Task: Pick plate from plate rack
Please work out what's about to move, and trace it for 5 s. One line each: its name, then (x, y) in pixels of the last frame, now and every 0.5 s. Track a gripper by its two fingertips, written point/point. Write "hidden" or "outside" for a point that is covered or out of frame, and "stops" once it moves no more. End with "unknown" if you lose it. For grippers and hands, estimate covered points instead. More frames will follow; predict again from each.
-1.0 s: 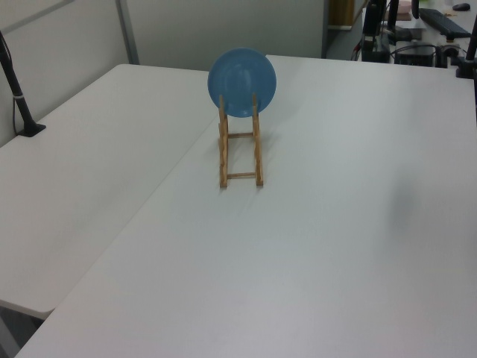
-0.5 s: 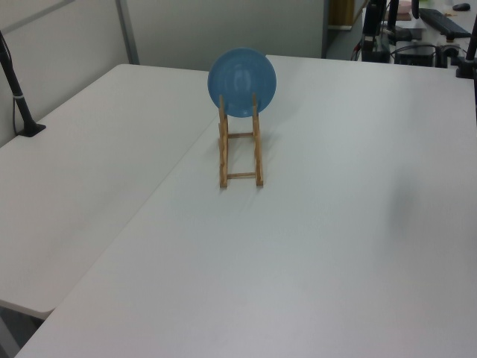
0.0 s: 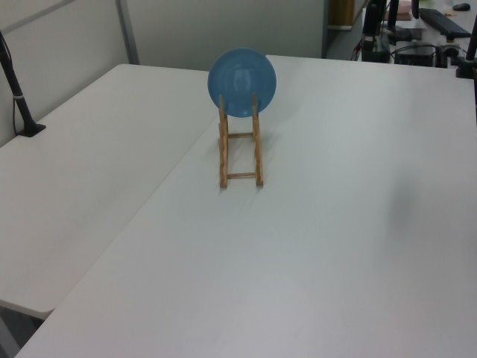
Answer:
blue plate: (241, 82) (241, 82) (241, 82) (241, 82) (241, 82) (238, 77) (234, 70) (237, 44) (284, 74) (345, 109) (351, 150)
gripper: (374, 35)/(367, 50) (360, 36)/(359, 52) (320, 24)/(317, 42) (287, 39)/(272, 49) (277, 56)/(262, 62) (264, 61)/(258, 63) (260, 60)/(259, 61) (263, 31)/(262, 31) (305, 52)/(304, 53) (350, 84)/(350, 85) (353, 128)/(353, 128)

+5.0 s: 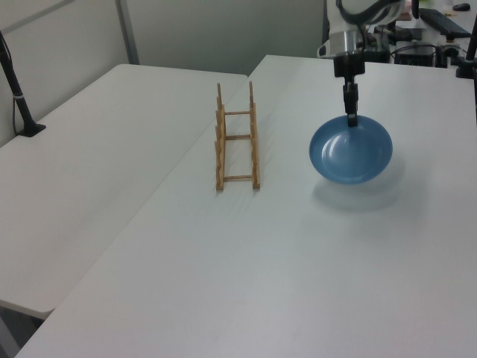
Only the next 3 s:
blue plate: (351, 149) (353, 167) (352, 180) (354, 182) stops
gripper: (353, 127)/(353, 127) (355, 144)/(355, 144) (356, 149)/(354, 152) (348, 116)/(339, 120) (361, 59)/(344, 59) (375, 41)/(358, 47) (366, 30)/(350, 41)

